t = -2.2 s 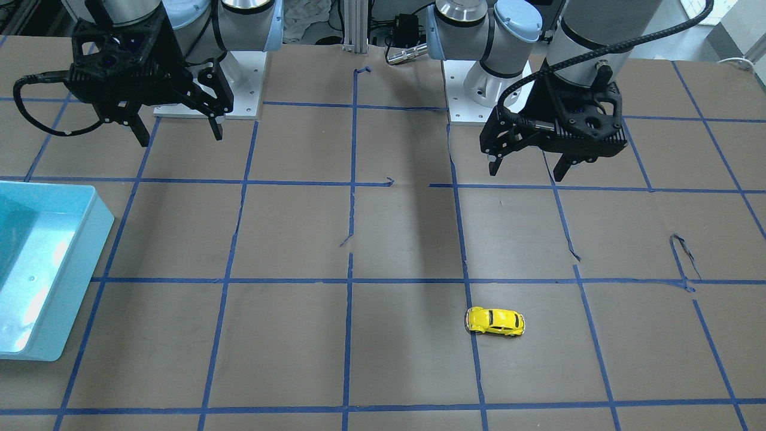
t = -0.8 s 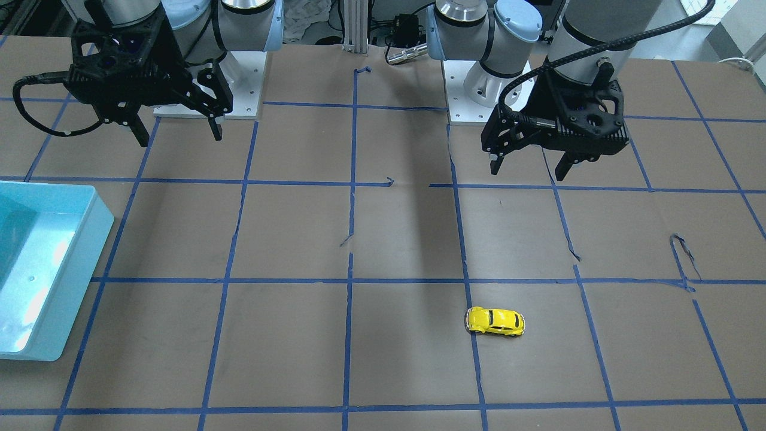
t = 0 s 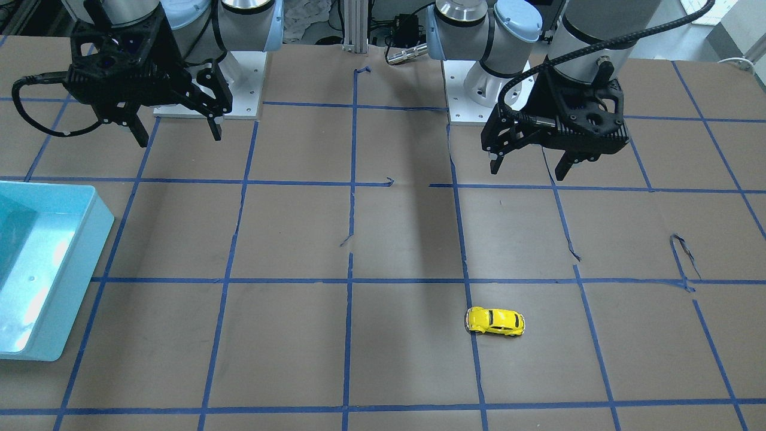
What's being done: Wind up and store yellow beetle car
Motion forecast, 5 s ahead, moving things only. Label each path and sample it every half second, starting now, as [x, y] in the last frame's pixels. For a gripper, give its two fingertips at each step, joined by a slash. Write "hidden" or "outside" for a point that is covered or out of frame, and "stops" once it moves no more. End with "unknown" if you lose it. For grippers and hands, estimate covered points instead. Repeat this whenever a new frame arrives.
robot's left gripper: [554, 176]/[495, 171] [554, 176]/[495, 171] [554, 176]/[495, 171] [554, 177]/[495, 171] [555, 177]/[495, 171] [555, 177]/[496, 171] [555, 177]/[496, 171] [555, 177]/[496, 172] [555, 177]/[496, 172] [556, 185]/[497, 177] [543, 227]/[488, 212]

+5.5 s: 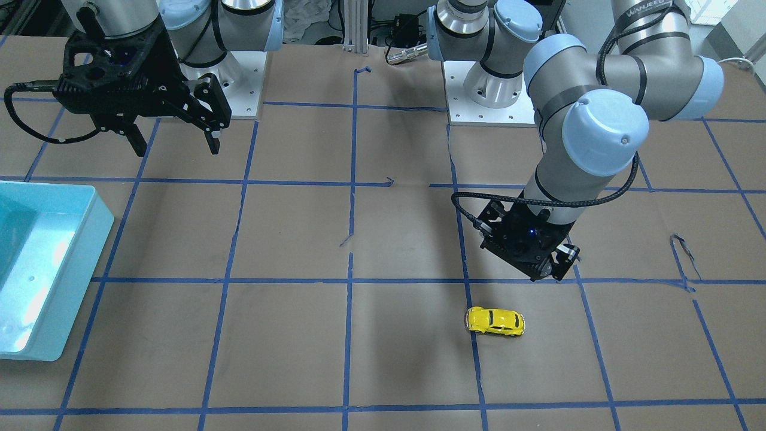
yellow beetle toy car: [496, 321] [496, 321] [496, 321] [496, 321] [496, 321] [496, 320] [496, 319] [500, 318] [526, 318] [553, 317] [499, 317]
robot's left gripper: [532, 274]/[486, 245] [519, 308]/[487, 269] [518, 331]/[499, 288] [524, 336]/[509, 294] [506, 340]/[499, 298] [492, 332]/[490, 292] [493, 331]/[490, 293] [495, 328]/[493, 303] [524, 327]/[520, 307] [550, 328]/[547, 308] [575, 324]/[570, 305]

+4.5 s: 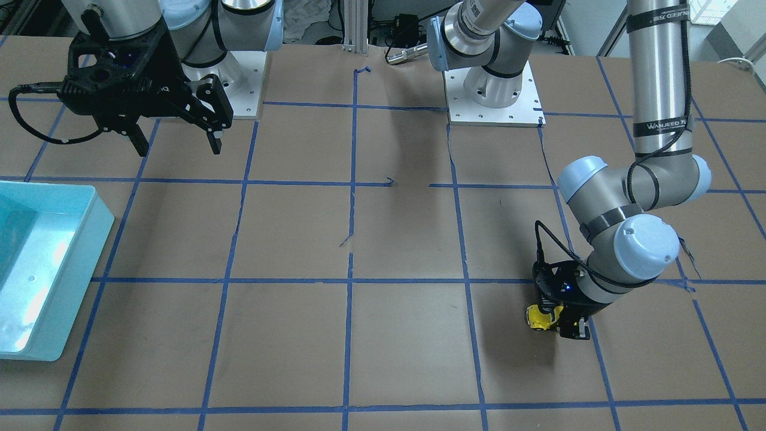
yellow beetle toy car: [555, 317] [494, 316] [433, 316] [373, 315] [187, 323] [113, 326] stops
robot's left gripper: [552, 327]/[549, 308] [576, 324]/[571, 305] [587, 334]/[575, 293] [585, 334]/[571, 292] [557, 317]/[539, 273] [545, 274]/[513, 230] [557, 229]/[506, 198] [547, 184]/[489, 178] [542, 173]/[482, 172] [550, 174]/[490, 174] [552, 173]/[491, 173]
robot's right gripper: [216, 150]/[150, 152] [216, 150]/[150, 152] [217, 150]/[151, 152] [215, 150]/[149, 152] [214, 150]/[149, 152] [215, 158]/[150, 161] [208, 182]/[143, 193] [162, 226]/[110, 263] [131, 277]/[104, 326] [120, 300]/[101, 348] [127, 301]/[112, 344]

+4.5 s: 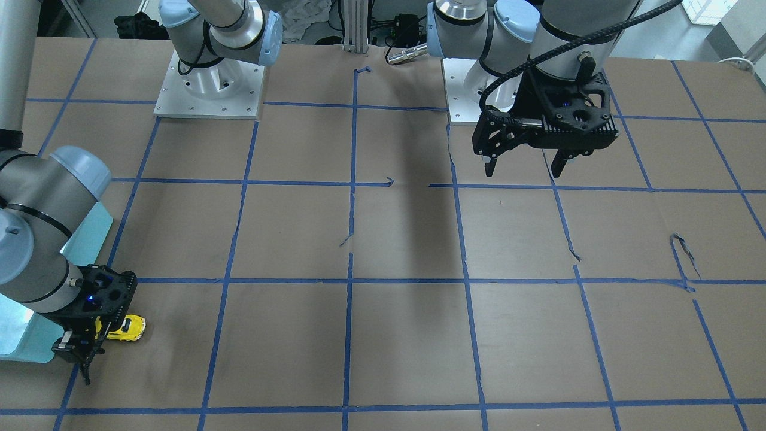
yellow beetle toy car: [114, 326] [114, 326] [115, 326] [85, 300] [48, 269] [16, 262] [11, 267] [23, 275] stops
robot's right gripper: [120, 301]/[102, 348] [127, 301]/[112, 343] [124, 312]/[117, 334] [110, 307]/[102, 329] [63, 261]/[52, 284] [3, 236]/outside [13, 261]/[6, 281] [29, 258]/[20, 284] [4, 232]/outside [29, 174]/outside [141, 156]/[82, 194]

